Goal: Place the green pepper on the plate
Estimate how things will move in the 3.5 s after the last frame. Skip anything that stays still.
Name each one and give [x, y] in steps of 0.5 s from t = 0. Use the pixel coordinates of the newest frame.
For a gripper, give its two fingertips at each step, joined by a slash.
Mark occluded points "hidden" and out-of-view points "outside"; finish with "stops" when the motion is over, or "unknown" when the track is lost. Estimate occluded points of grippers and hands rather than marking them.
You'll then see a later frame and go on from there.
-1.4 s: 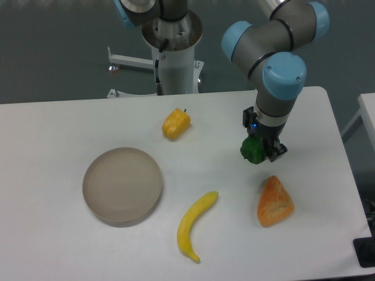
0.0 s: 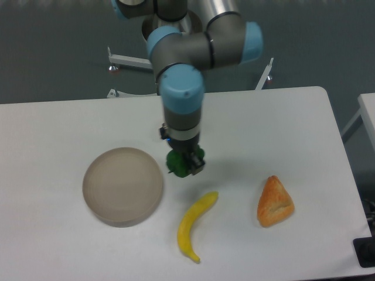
green pepper: [184, 162] [162, 171] [141, 181] [129, 187] stops
gripper: [188, 165]/[183, 159] [149, 176]/[144, 170] [133, 188]/[125, 179] [135, 199]/[117, 176] [169, 195]/[146, 173] [226, 183]/[203, 160] [253, 166]/[233, 142] [262, 165]/[244, 139]

